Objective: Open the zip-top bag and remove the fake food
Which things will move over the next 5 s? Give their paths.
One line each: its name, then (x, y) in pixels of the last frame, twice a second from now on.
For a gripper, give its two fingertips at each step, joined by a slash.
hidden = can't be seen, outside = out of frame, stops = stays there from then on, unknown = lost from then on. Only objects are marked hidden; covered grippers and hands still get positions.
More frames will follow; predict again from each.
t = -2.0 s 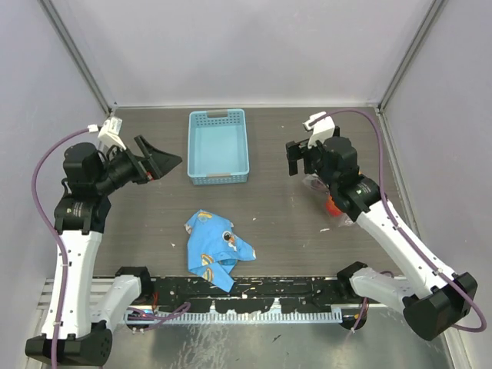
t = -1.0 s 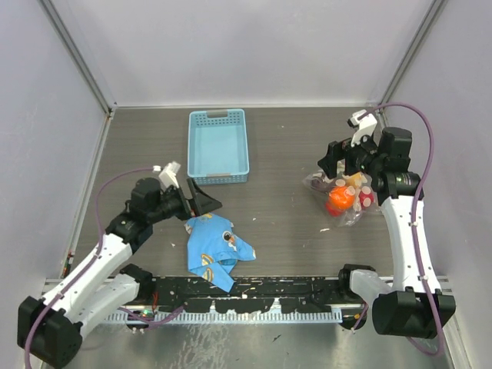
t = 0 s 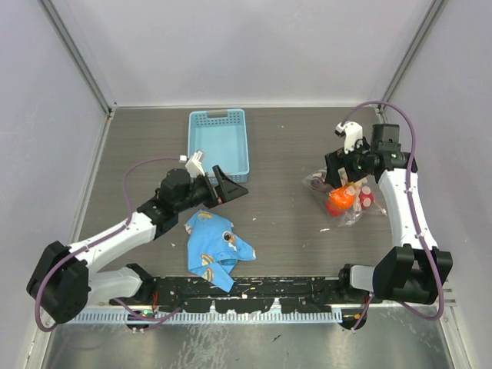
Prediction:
polka-dot zip-top bag of fake food: (344, 195) (342, 195) (340, 196) (341, 196) (341, 195) (341, 194) (327, 195) (289, 206) (276, 210) stops
robot's left gripper: (232, 196)/(247, 190) (257, 191)/(268, 187) (256, 199)/(265, 197) (267, 198)/(281, 203) (286, 183)/(303, 182) (304, 181)/(311, 181) (293, 194)/(294, 194) (249, 217)/(250, 217) (238, 223)/(238, 223) stops
robot's right gripper: (327, 180)/(350, 168) (332, 184)/(348, 177) (325, 188)/(325, 188) (316, 178)/(317, 177) (332, 173)/(334, 172) (332, 173)/(334, 171) (331, 174)/(334, 172) (332, 179)/(339, 177) (317, 192)/(326, 189) (303, 200)/(307, 197) (304, 198)/(304, 198)

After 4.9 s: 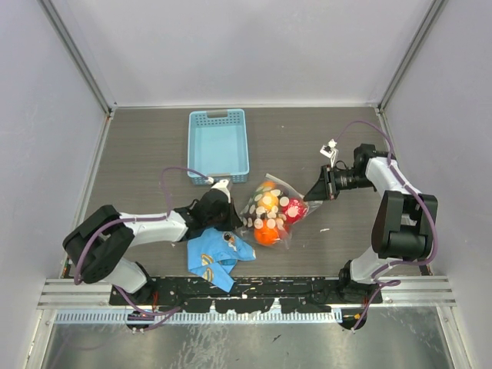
polka-dot zip-top bag of fake food: (275, 210) (278, 208) (280, 204) (283, 202) (285, 212) (286, 215) stops
robot's left gripper: (240, 223)/(241, 223) (231, 214)/(241, 215) (218, 206)/(234, 210) (232, 190)/(248, 214) (277, 158)/(281, 186) (276, 168)/(278, 190) (288, 193)/(291, 205) (286, 196)/(288, 201) (283, 205)/(283, 206) stops
robot's right gripper: (304, 199)/(304, 198) (305, 187)/(306, 187) (307, 162)/(308, 160) (303, 199)/(303, 197) (303, 188)/(303, 185) (301, 187)/(300, 184) (300, 189)/(299, 187) (298, 190)/(298, 187) (304, 196)/(305, 167) (307, 206)/(308, 177) (304, 205)/(304, 182)

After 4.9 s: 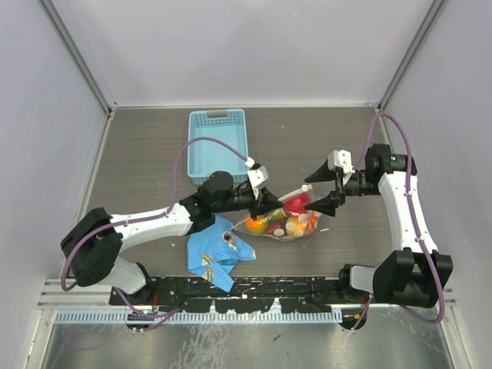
robot's left gripper: (282, 203)/(282, 203) (282, 202)/(283, 203) (282, 202)/(283, 202) (277, 194)/(281, 201) (270, 171)/(282, 181) (294, 178)/(301, 188) (302, 182)/(307, 188) (307, 185)/(309, 188) (307, 187)/(309, 189) (305, 189)/(305, 190) (298, 189)/(298, 190)
robot's right gripper: (304, 206)/(304, 181) (303, 199)/(304, 184) (303, 194)/(303, 188) (302, 191)/(302, 191) stops

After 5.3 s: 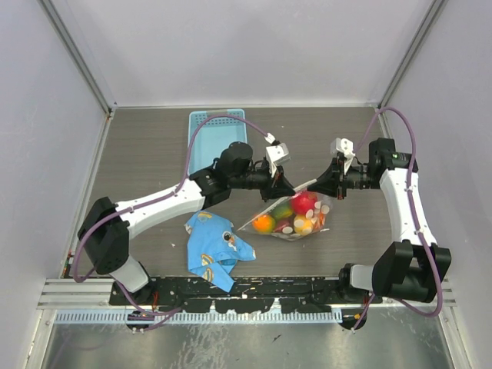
robot's left gripper: (294, 190)/(294, 191) (289, 190)/(289, 191) (284, 193)/(284, 194) (276, 199)/(277, 200) (269, 202)/(269, 203) (263, 207)/(263, 208) (256, 212)/(257, 213) (249, 216)/(249, 217) (241, 216)/(244, 220) (230, 190)/(247, 209) (256, 186)/(265, 195)

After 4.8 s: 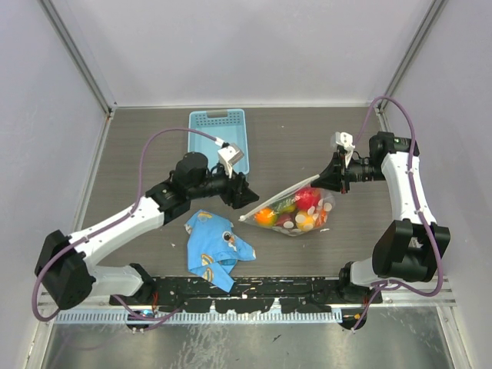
polka-dot zip-top bag of fake food: (294, 209) (294, 209) (294, 209) (316, 205) (324, 200) (302, 210) stops
robot's left gripper: (249, 186)/(258, 197) (269, 187)/(274, 192) (280, 196)/(281, 198) (302, 202)/(302, 202) (311, 204)/(312, 204) (281, 219)/(281, 219) (285, 215)/(286, 215) (287, 216)/(287, 217) (287, 217)/(288, 217) (287, 217)/(288, 217) (274, 218)/(276, 219)
robot's right gripper: (311, 183)/(311, 183) (310, 184)/(310, 184) (310, 185)/(310, 185) (316, 177)/(316, 177) (309, 170)/(309, 170) (288, 183)/(291, 167) (290, 211)/(296, 198) (285, 203)/(294, 194) (283, 205)/(289, 198) (287, 202)/(288, 202) (286, 202)/(286, 202)

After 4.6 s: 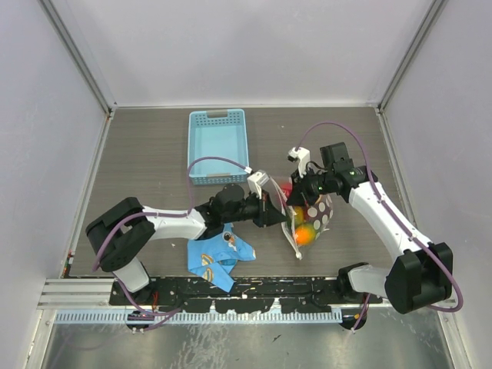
robot's left gripper: (286, 218)/(286, 218) (269, 216)/(274, 218) (255, 201)/(269, 206) (268, 197)/(281, 191) (265, 198)/(278, 190) (260, 193)/(274, 188) (272, 201)/(285, 193) (279, 198)/(287, 192) (288, 193)/(288, 192) (295, 185)/(296, 185) (293, 184)/(296, 181)
robot's right gripper: (287, 202)/(287, 202) (286, 202)/(286, 202) (285, 202)/(285, 202) (284, 203)/(284, 203) (285, 204)/(285, 204) (286, 204)/(286, 204) (286, 204)/(286, 204) (286, 204)/(286, 204) (287, 207)/(290, 201) (290, 213)/(296, 204) (295, 207)/(296, 207)

